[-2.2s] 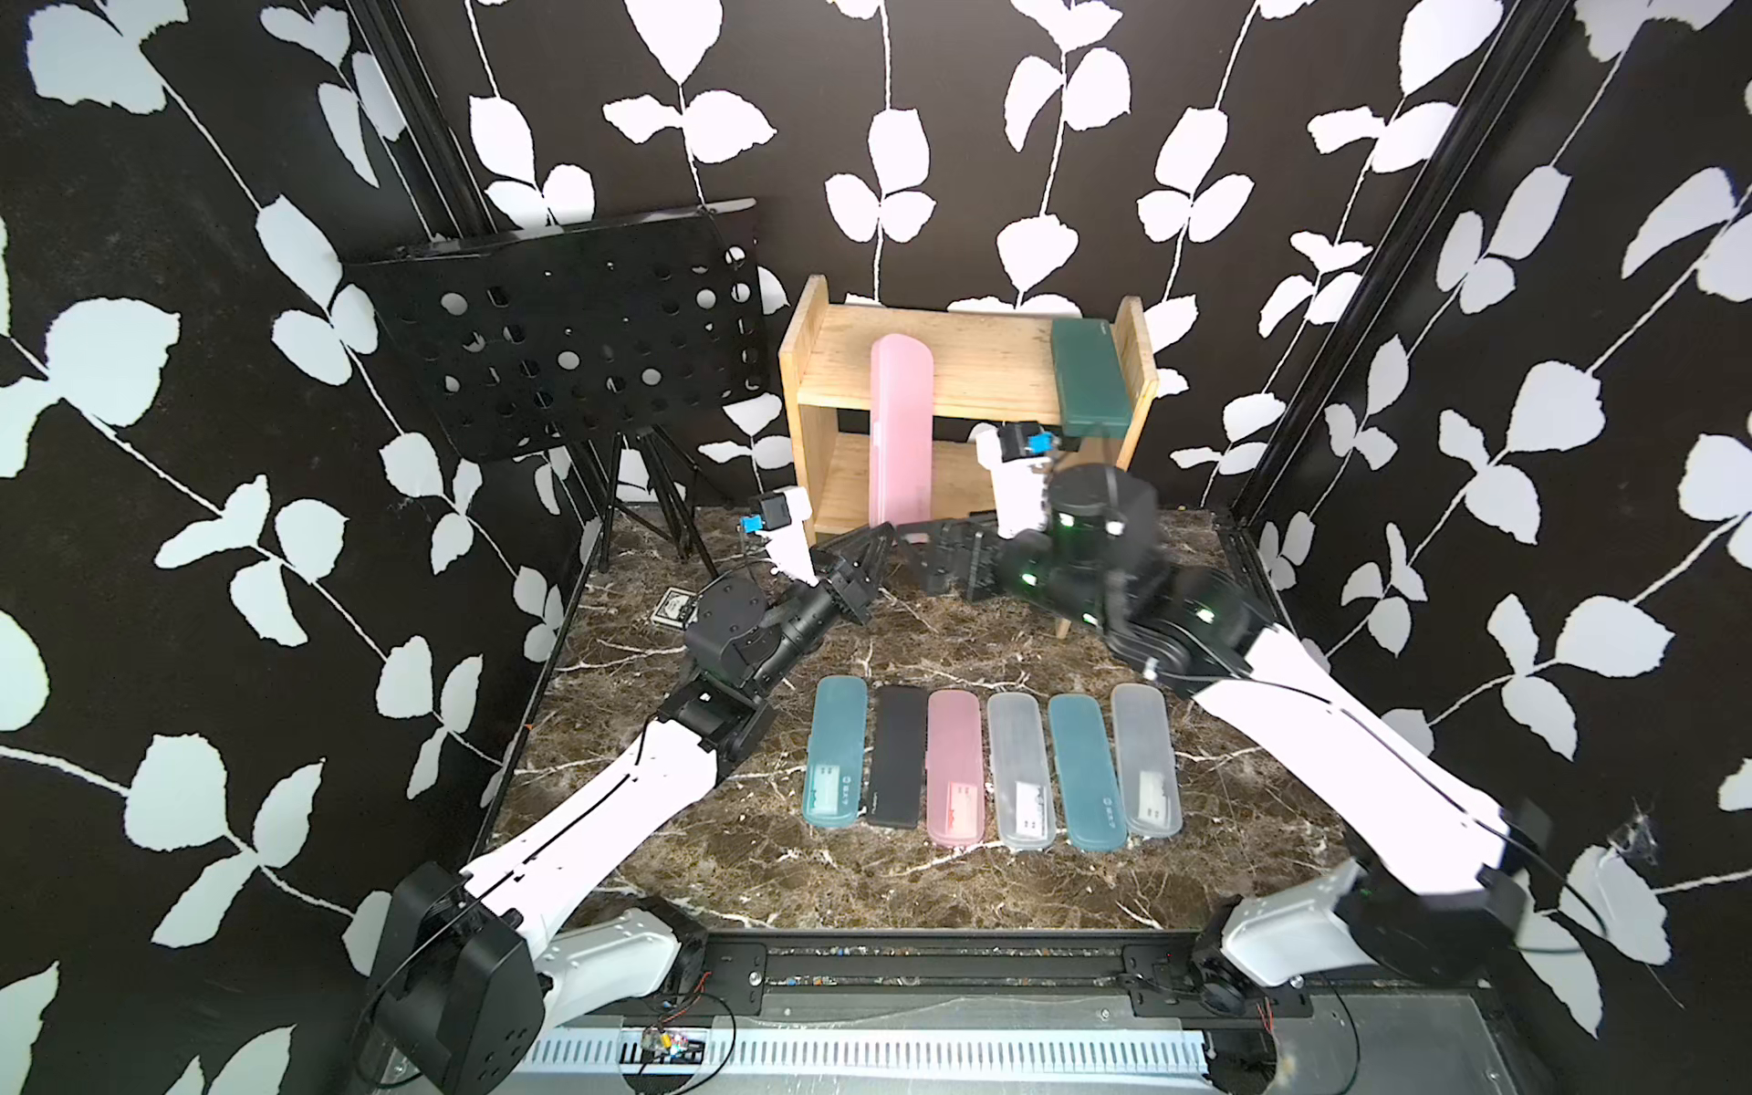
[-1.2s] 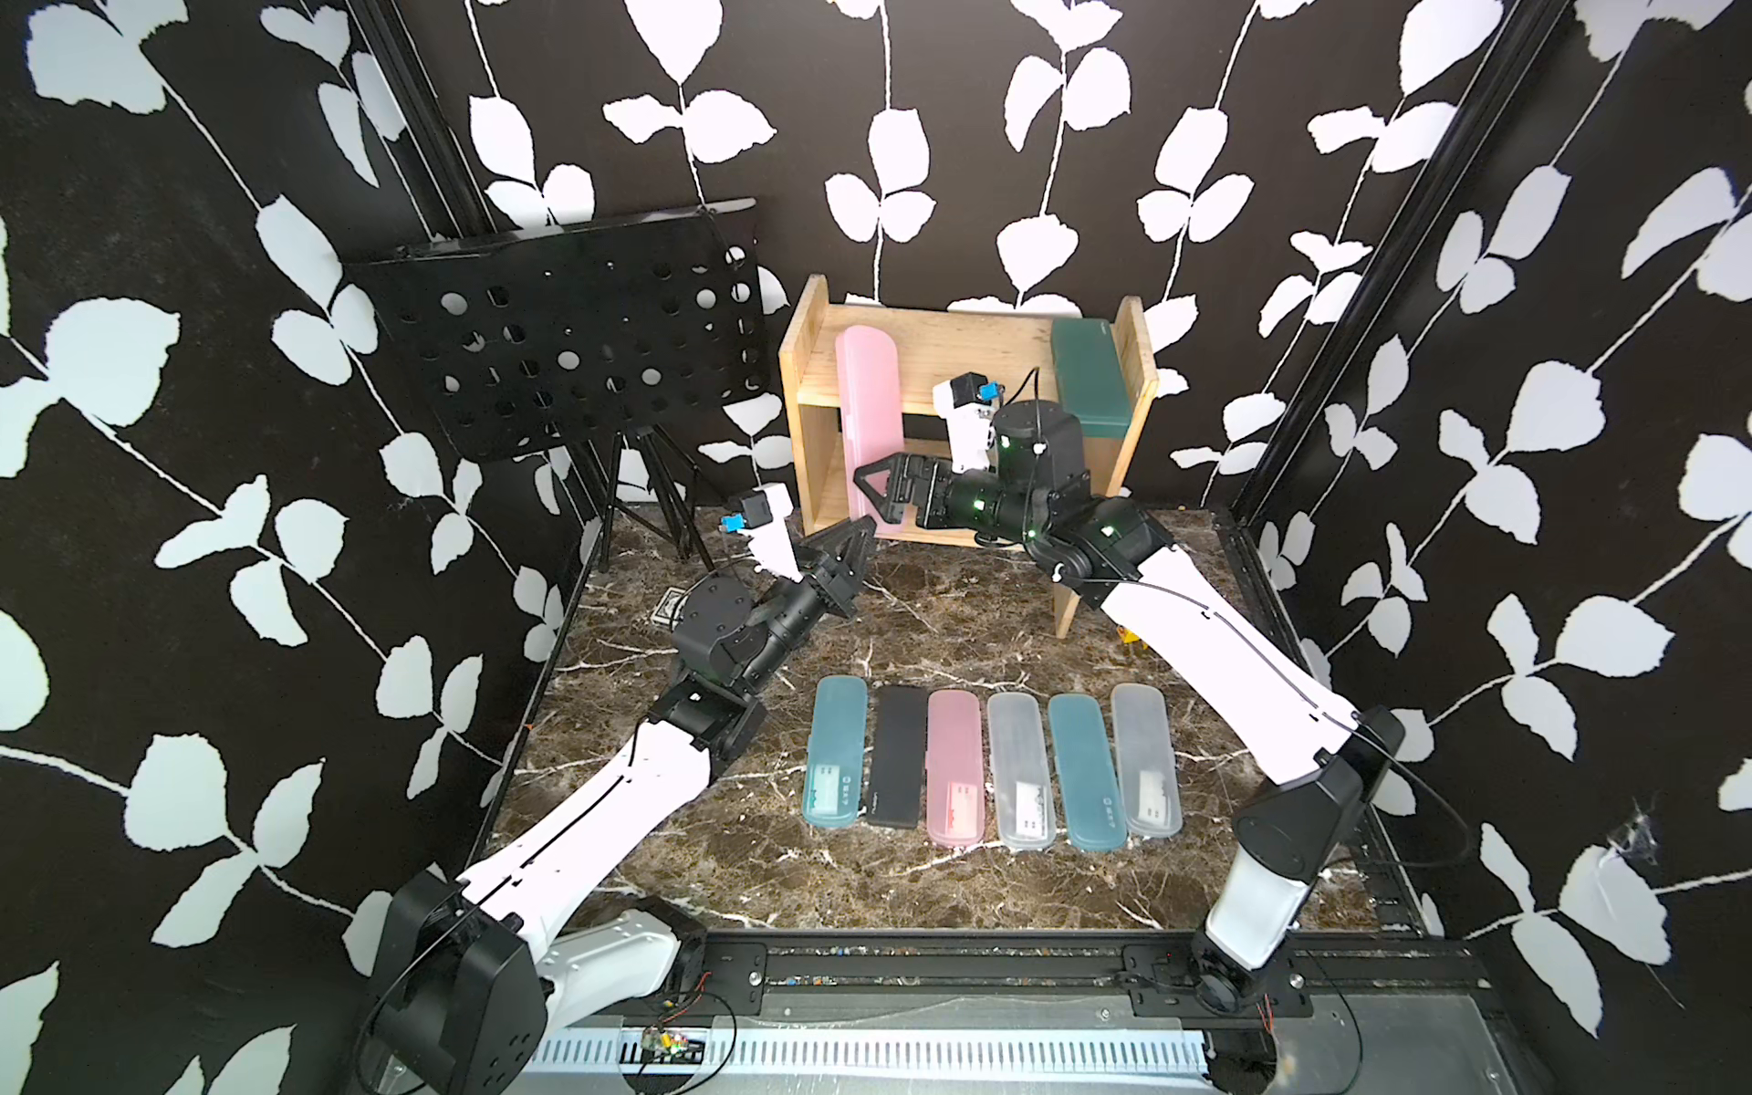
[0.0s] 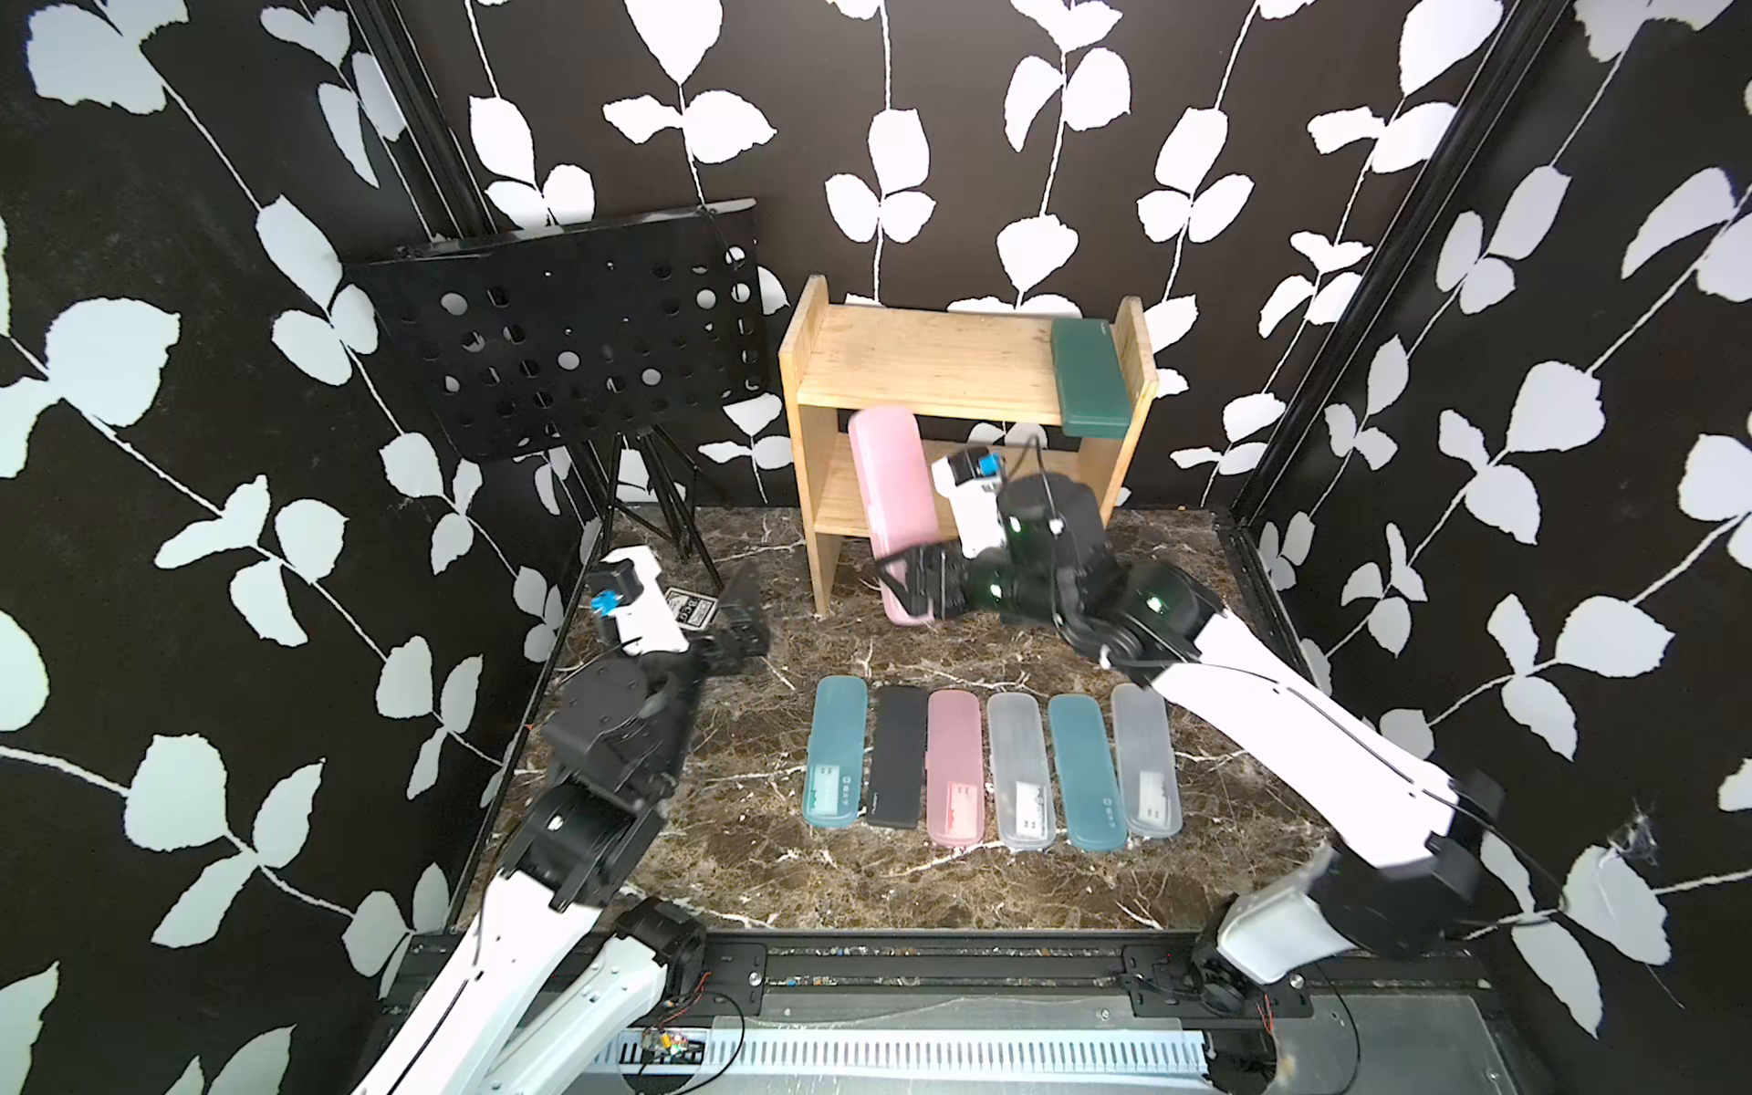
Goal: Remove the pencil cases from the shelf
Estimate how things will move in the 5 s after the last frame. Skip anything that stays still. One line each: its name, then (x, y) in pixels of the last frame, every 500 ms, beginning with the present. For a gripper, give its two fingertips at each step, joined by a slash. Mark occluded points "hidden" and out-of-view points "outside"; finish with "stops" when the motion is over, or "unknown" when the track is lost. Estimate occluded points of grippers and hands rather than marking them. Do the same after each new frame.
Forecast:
pink pencil case: (895, 515) (881, 690) (804, 717) (766, 741) (777, 753) stops
robot's left gripper: (673, 573)/(757, 564) (651, 607)/(739, 598) (640, 595)/(733, 589) (647, 607)/(738, 602) (653, 611)/(743, 607) (788, 540)/(857, 536) (1007, 453)/(1048, 426) (1061, 412)/(1099, 379) (1070, 434)/(1107, 400) (1085, 427)/(1105, 406) (1088, 429)/(1096, 422)
robot's right gripper: (877, 566)/(928, 554) (863, 730)/(915, 718) (738, 774)/(790, 770) (736, 768)/(789, 769) (731, 760)/(801, 760) (923, 632)/(998, 644) (1134, 627)/(1212, 661) (1133, 632)/(1208, 665) (1126, 633)/(1199, 665) stops

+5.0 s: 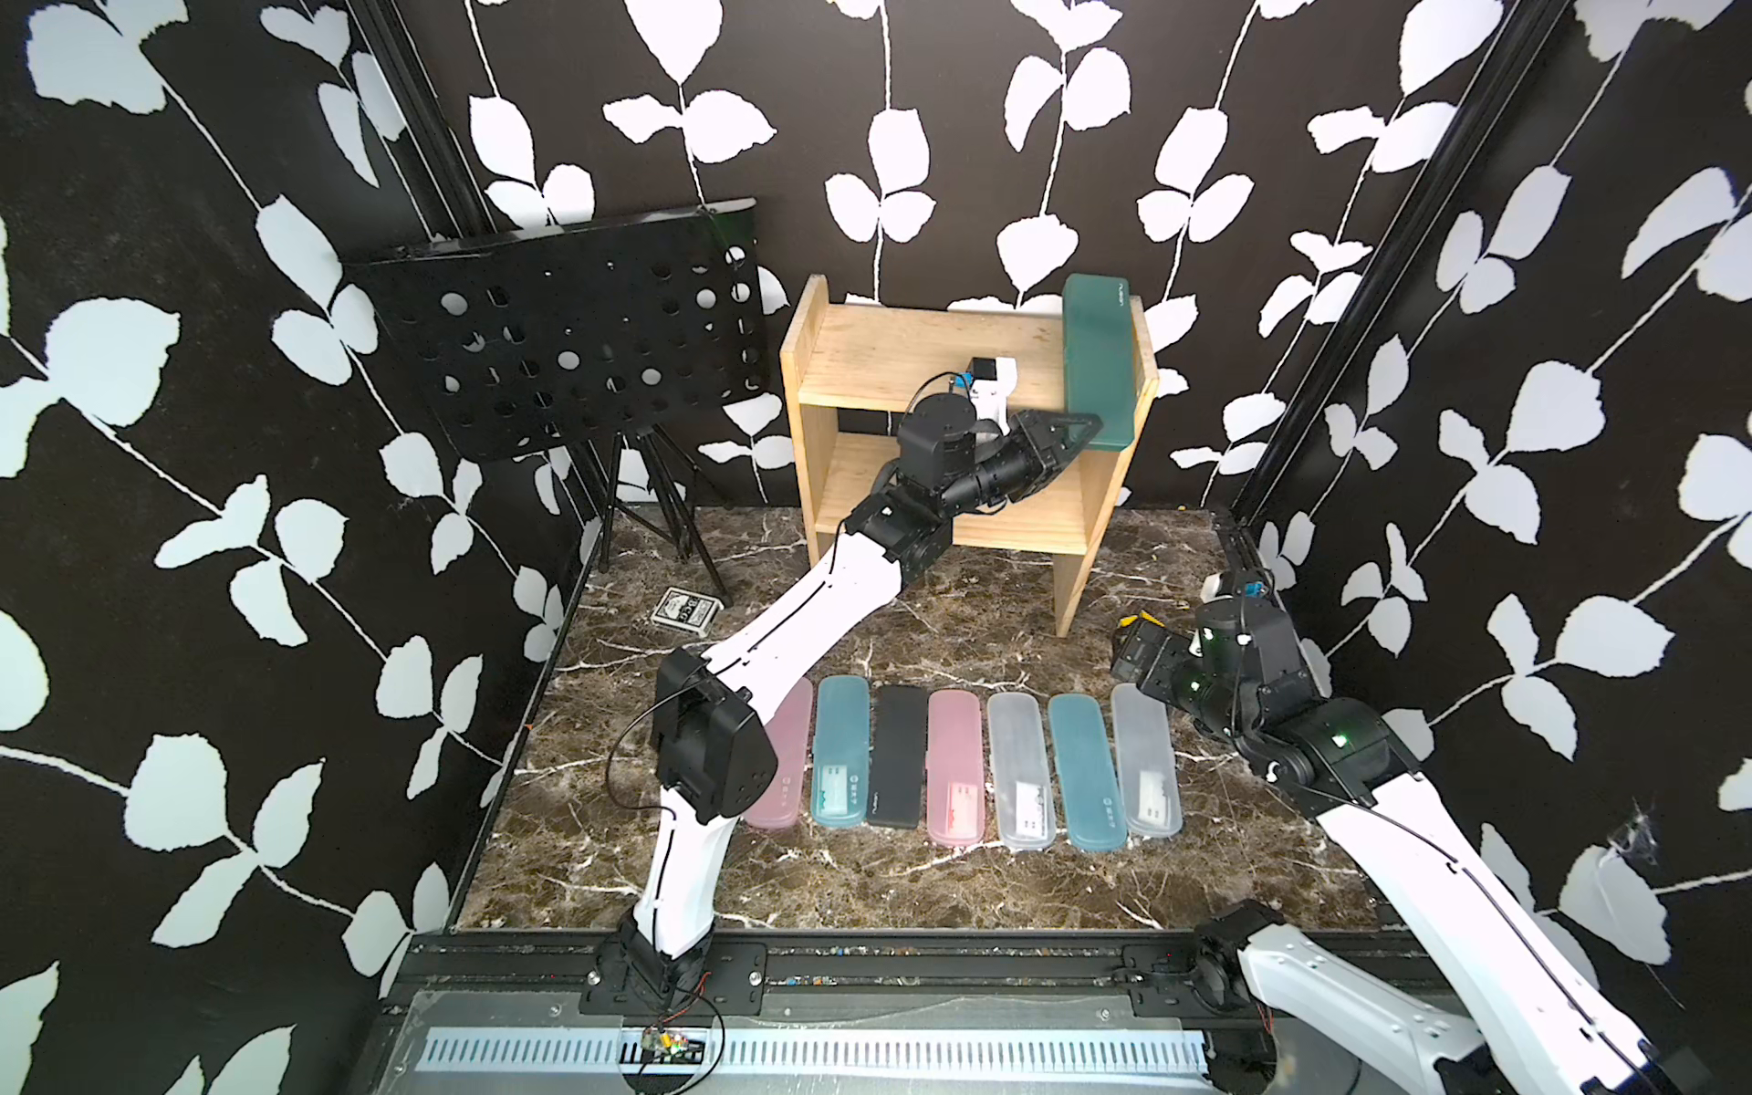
dark green pencil case: (1098, 361) (1038, 413) (1024, 463) (975, 468) (972, 485) (969, 502) (969, 524) (962, 555) (949, 566) (942, 571) (935, 579)
robot's left gripper: (1088, 429)/(1096, 422) (1021, 484)/(1026, 479) (972, 551)/(975, 554) (936, 554)/(940, 555) (935, 565)/(939, 564) (931, 578)/(935, 577) (895, 582)/(932, 587) (876, 569)/(938, 613) (920, 574)/(975, 613) (916, 576)/(974, 612) (899, 575)/(962, 602)
robot's right gripper: (1118, 634)/(1189, 665) (1113, 589)/(1165, 617) (1029, 488)/(1050, 497) (1030, 496)/(1046, 495) (995, 474)/(1009, 473) (961, 468)/(966, 467) (963, 488)/(968, 488) (955, 531)/(969, 532) (937, 537)/(952, 536) (928, 543)/(944, 542) (919, 550)/(935, 548)

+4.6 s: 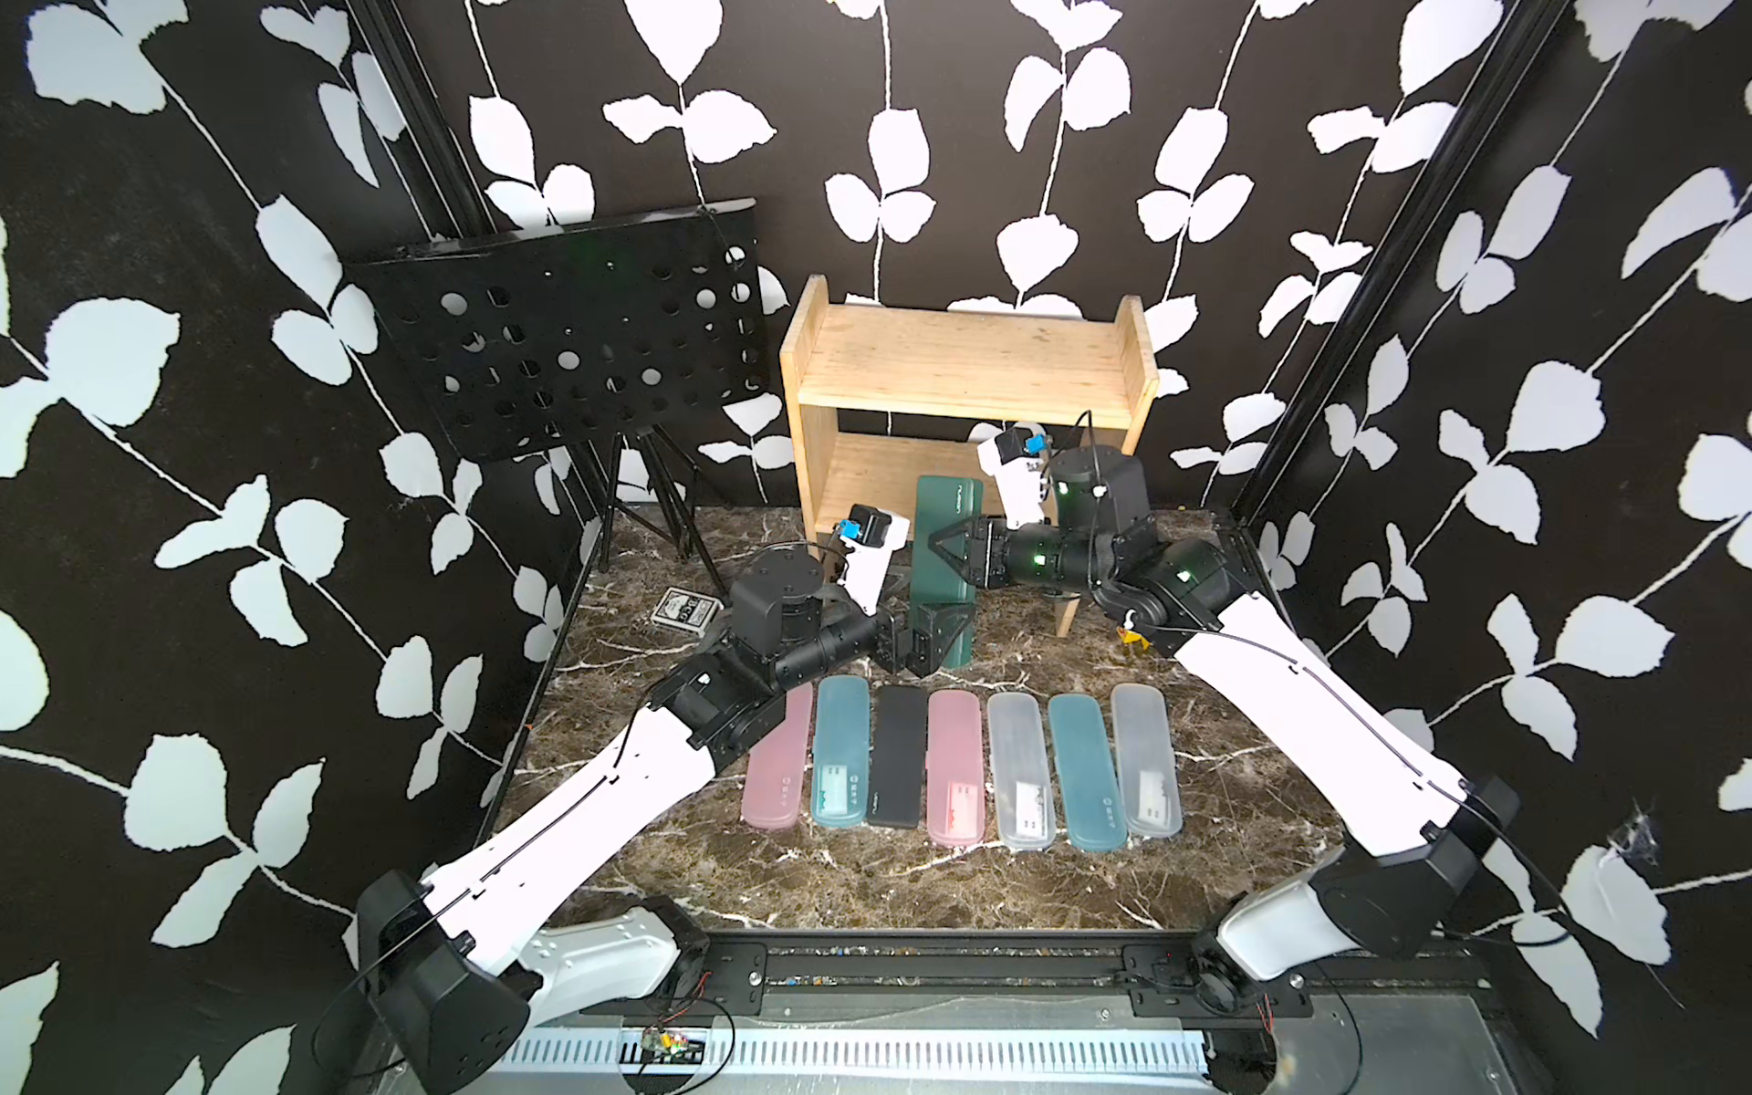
dark green pencil case: (942, 572) (933, 580) (933, 575) (822, 657) (732, 712) (719, 720) stops
robot's left gripper: (916, 576)/(974, 611) (899, 574)/(962, 602) (919, 583)/(963, 599) (803, 638)/(851, 650) (705, 712)/(751, 724) (696, 733)/(741, 740) (677, 738)/(745, 747) (658, 651)/(731, 652) (650, 672)/(719, 671) (663, 661)/(729, 659) (670, 652)/(736, 652)
robot's right gripper: (929, 543)/(944, 542) (919, 550)/(935, 548) (919, 547)/(936, 545) (961, 561)/(1019, 560) (1020, 613)/(1074, 627) (1001, 622)/(1051, 639) (995, 628)/(1045, 645) (1042, 595)/(1107, 600) (1116, 654)/(1187, 655) (1116, 628)/(1185, 626) (1121, 643)/(1189, 638)

